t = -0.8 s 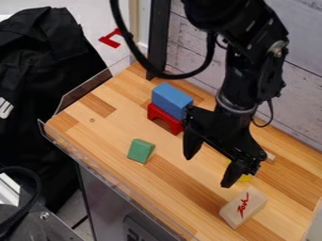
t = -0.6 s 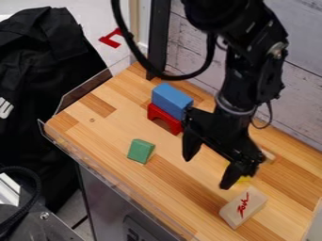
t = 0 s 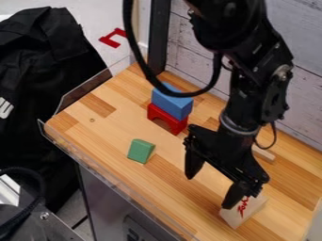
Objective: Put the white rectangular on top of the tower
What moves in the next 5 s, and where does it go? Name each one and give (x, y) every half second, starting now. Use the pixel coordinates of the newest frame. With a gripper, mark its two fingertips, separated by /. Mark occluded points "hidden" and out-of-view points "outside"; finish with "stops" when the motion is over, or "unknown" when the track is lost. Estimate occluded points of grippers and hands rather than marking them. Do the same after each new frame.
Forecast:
whitish wooden rectangular block with red writing: (243, 207) (243, 207) (243, 207) (243, 207) (243, 207) (241, 208) (237, 153) (225, 107) (191, 91) (177, 82) (182, 87)
black robot gripper: (189, 178)/(226, 208) (195, 196)/(231, 227) (204, 197)/(240, 227) (218, 193)/(254, 224) (224, 201)/(258, 232) (219, 208)/(245, 230) (217, 162)/(250, 170) (211, 123)/(244, 118) (189, 108)/(209, 91) (176, 98)/(194, 82) (181, 103)/(199, 88)

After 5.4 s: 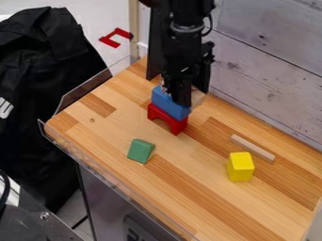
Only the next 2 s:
whitish wooden rectangular block with red writing: (186, 91) (181, 87) (180, 86) (177, 88) (174, 91)
black robot gripper: (185, 107)/(204, 93) (181, 102)/(200, 88) (180, 102)/(198, 88) (176, 102)/(197, 87) (172, 103)/(196, 86)

